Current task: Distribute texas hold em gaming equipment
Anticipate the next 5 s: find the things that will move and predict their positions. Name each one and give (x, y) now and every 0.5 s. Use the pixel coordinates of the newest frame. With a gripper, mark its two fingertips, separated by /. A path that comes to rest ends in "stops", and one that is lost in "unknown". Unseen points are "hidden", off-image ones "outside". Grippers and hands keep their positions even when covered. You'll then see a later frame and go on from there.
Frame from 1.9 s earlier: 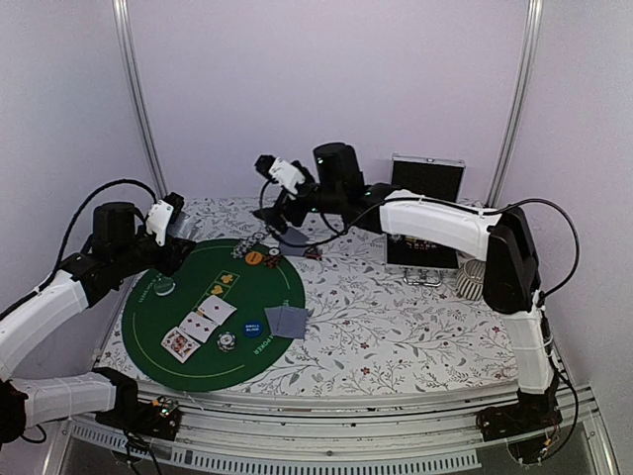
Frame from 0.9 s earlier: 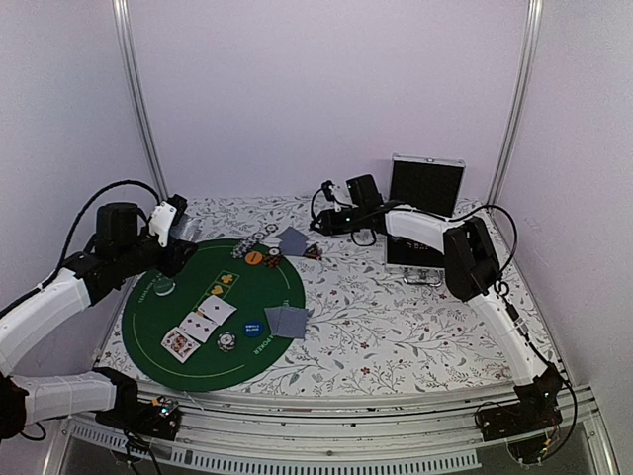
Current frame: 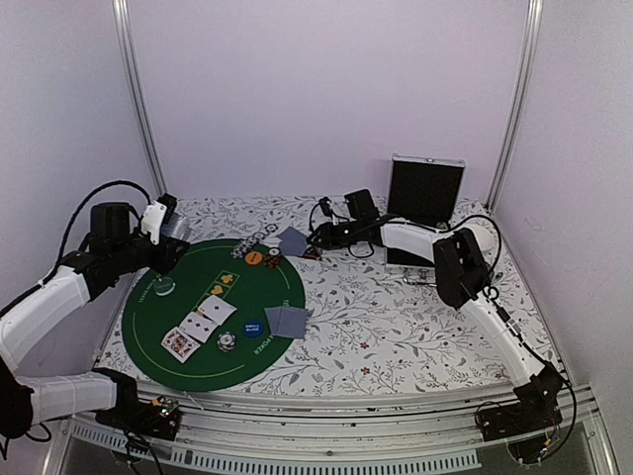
black and red triangular marker: (313, 253) (311, 265) (313, 274) (316, 282) (318, 288) hidden hidden hidden hidden hidden hidden
robot's right gripper: (307, 242)/(313, 242) (308, 253)/(313, 252) (324, 273)/(330, 270) (306, 280)/(333, 265) (303, 290)/(328, 271) (319, 302)/(342, 280) (314, 294)/(334, 272) (308, 294)/(330, 274) (313, 289)/(337, 272) (321, 291)/(348, 273) (321, 289)/(342, 272)

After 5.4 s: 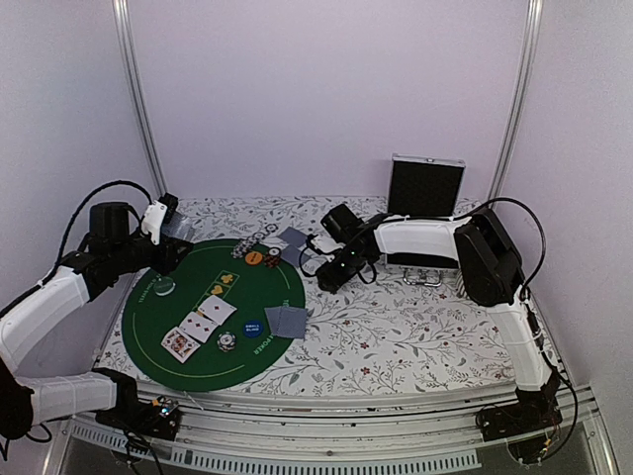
deck of blue-backed cards: (177, 229) (177, 229) (177, 229) (177, 229) (180, 231) (200, 246) (220, 261) (233, 270) (233, 269) (231, 266) (208, 248)
blue-backed playing card: hidden hidden hidden hidden hidden hidden hidden (234, 266) (235, 262) (240, 256) (251, 225)
robot's left gripper: (182, 238)/(193, 244) (182, 238)/(193, 244) (182, 239)/(193, 244) (182, 239)/(193, 245) (182, 239)/(193, 245) (223, 258)/(231, 269) (239, 276)/(244, 290) (239, 276)/(244, 290) (237, 275)/(243, 289) (234, 274)/(240, 287) (213, 259)/(221, 269)
robot's right gripper: (324, 286)/(339, 274) (321, 286)/(336, 273) (275, 300)/(289, 283) (247, 360)/(257, 340) (244, 364)/(260, 330) (246, 235)/(269, 209) (235, 267)/(255, 251) (237, 263)/(255, 251) (241, 263)/(252, 255) (251, 256)/(251, 256) (262, 231)/(262, 231)

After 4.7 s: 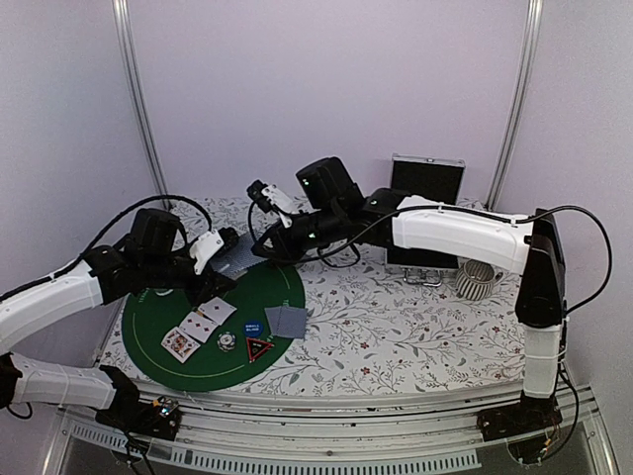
deck of blue-backed cards: (228, 264) (191, 233) (179, 227) (178, 226) (179, 226) (181, 228) (185, 229) (206, 247) (229, 271) stops
blue-backed playing card: (245, 252) (256, 201) (221, 278) (218, 282) (225, 285) (228, 286) (230, 293) stops
robot's left gripper: (229, 271)/(236, 283) (190, 242)/(201, 249) (177, 235)/(188, 241) (178, 234)/(190, 241) (180, 235)/(191, 242) (181, 236)/(192, 243) (182, 236)/(193, 243) (217, 256)/(224, 266) (236, 282)/(240, 294) stops
robot's right gripper: (254, 250)/(254, 250) (262, 208)/(262, 208) (227, 279)/(227, 279) (221, 284)/(222, 285) (225, 285)/(233, 294) (217, 261)/(238, 284) (228, 267)/(252, 286) (258, 218)/(281, 206) (230, 264)/(245, 244) (232, 262)/(246, 248) (237, 258)/(243, 251)

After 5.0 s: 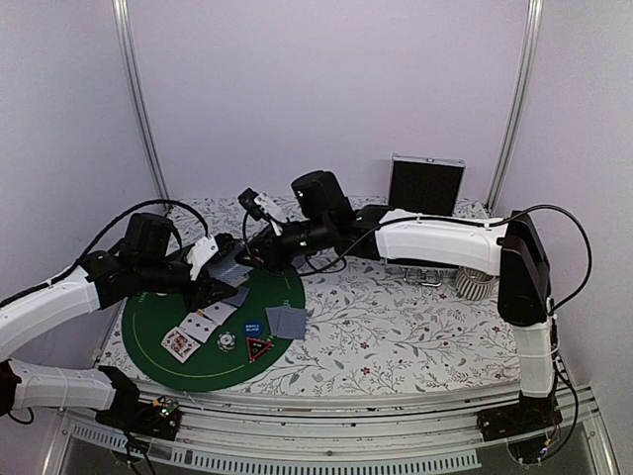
deck of blue-backed cards: (229, 272) (215, 258) (201, 245) (190, 234) (185, 230) (185, 229) (185, 229) (185, 229) (192, 232) (245, 257) (286, 267)
blue-backed playing card: (231, 264) (237, 241) (243, 218) (244, 212) (232, 243) (235, 262) (239, 270) (240, 273) (240, 273) hidden hidden
robot's left gripper: (233, 279)/(238, 291) (231, 278)/(237, 290) (212, 261)/(221, 271) (186, 239)/(196, 247) (185, 238)/(195, 245) (186, 238)/(196, 245) (186, 238)/(197, 245) (187, 238)/(198, 246) (193, 240)/(203, 247) (248, 271)/(254, 280) (310, 261)/(315, 270)
robot's right gripper: (237, 258)/(243, 251) (244, 252)/(244, 252) (265, 220)/(265, 220) (253, 232)/(253, 232) (235, 246)/(235, 246) (242, 264)/(243, 265) (246, 269)/(251, 273) (242, 259)/(259, 268) (236, 237)/(265, 245) (349, 211)/(378, 214) (381, 238)/(406, 230)

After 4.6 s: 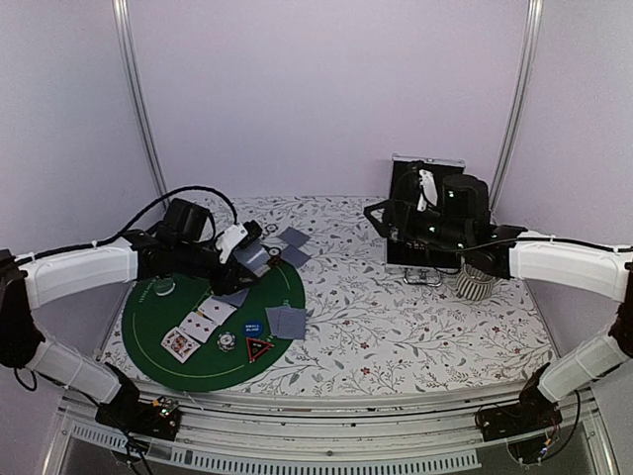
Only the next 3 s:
deck of blue-backed cards: (253, 259) (292, 269) (330, 278) (329, 281) (325, 283) stops
robot's left gripper: (255, 272)/(261, 281) (316, 260)/(322, 269) (328, 283)/(334, 299) (328, 280)/(334, 306) (331, 240)/(336, 272) (202, 195)/(229, 207) (135, 242)/(171, 239)
robot's right gripper: (364, 212)/(393, 214) (383, 242)/(408, 234) (400, 247)/(426, 244) (401, 250)/(427, 246) (424, 231)/(448, 231) (496, 225)/(516, 236) (509, 240)/(534, 249)

